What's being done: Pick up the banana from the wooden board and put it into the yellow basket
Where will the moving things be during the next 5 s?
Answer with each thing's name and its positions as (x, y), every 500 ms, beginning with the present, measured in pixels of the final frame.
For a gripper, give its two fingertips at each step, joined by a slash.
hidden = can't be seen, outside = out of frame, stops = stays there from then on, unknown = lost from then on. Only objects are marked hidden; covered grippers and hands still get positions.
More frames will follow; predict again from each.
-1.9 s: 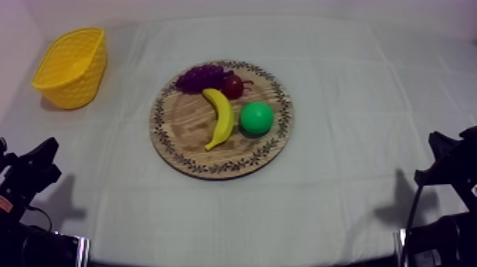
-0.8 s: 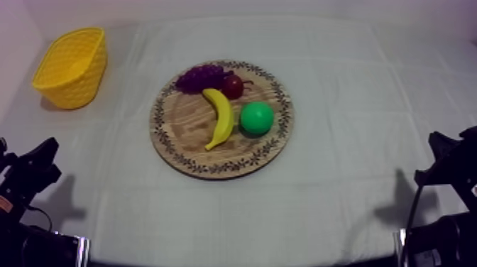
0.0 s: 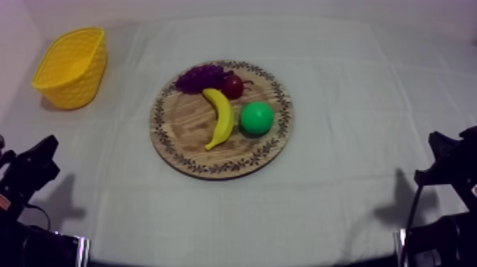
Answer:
robot's left gripper: (56, 139)/(56, 139) (43, 90)/(43, 90) (62, 37)/(62, 37) (115, 28)/(115, 28) (180, 45)/(180, 45) (207, 51)/(208, 51) (216, 65)/(216, 65) (216, 73)/(216, 73) (214, 68)/(214, 68) (206, 64)/(206, 64) (197, 69)/(215, 62)

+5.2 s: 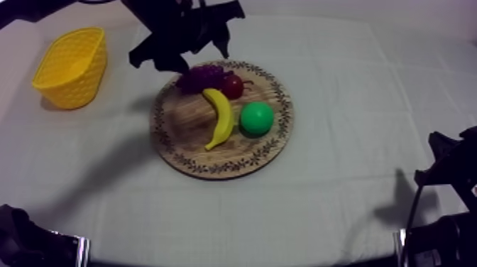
yellow banana: (222, 119) (222, 119) (222, 119) (222, 119) (219, 114) (205, 90) (190, 67) (158, 46) (97, 30) (62, 35) (64, 48)
purple grape bunch: (202, 78) (202, 78) (202, 78) (202, 78) (202, 79) (203, 85) (203, 91) stops
red cherry: (233, 87) (233, 87) (233, 87) hidden hidden hidden hidden (244, 93) (242, 92) stops
robot's left gripper: (184, 72)/(225, 56) (184, 82)/(228, 65) (195, 99)/(235, 86) (202, 114)/(237, 105) (207, 115)/(233, 108) (213, 112)/(228, 108) (199, 75)/(217, 68) (147, 26)/(165, 17) (88, 17)/(102, 9) (53, 25)/(64, 19) (66, 39)/(77, 34)

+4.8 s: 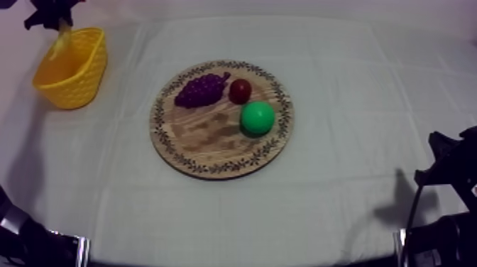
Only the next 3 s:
yellow banana: (62, 39) (67, 62) (72, 70) hidden hidden hidden hidden
robot's left gripper: (63, 30)/(74, 25) (68, 54)/(79, 49) (55, 61)/(78, 49) (47, 48)/(72, 36) (19, 52)/(41, 40) (14, 109)/(20, 105) (46, 145)/(46, 145)

